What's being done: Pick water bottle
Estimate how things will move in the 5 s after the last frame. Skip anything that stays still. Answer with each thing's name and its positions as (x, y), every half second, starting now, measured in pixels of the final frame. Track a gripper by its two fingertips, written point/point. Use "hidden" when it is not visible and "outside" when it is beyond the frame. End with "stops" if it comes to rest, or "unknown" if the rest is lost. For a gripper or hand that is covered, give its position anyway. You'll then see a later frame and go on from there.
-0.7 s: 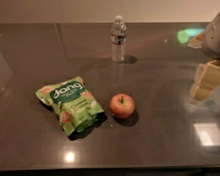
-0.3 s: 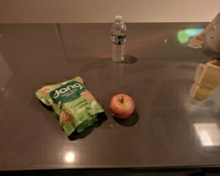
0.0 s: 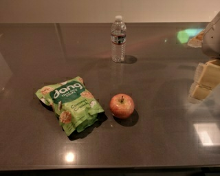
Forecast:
robot gripper: (193, 101)/(189, 44) (181, 91)/(182, 39) (172, 83)/(176, 36) (159, 73)/(166, 32) (147, 65)/(157, 28) (138, 58)/(149, 26) (130, 52)/(142, 23) (126, 49)/(140, 22) (122, 45)/(138, 21) (116, 45)/(136, 20) (112, 45)/(132, 20)

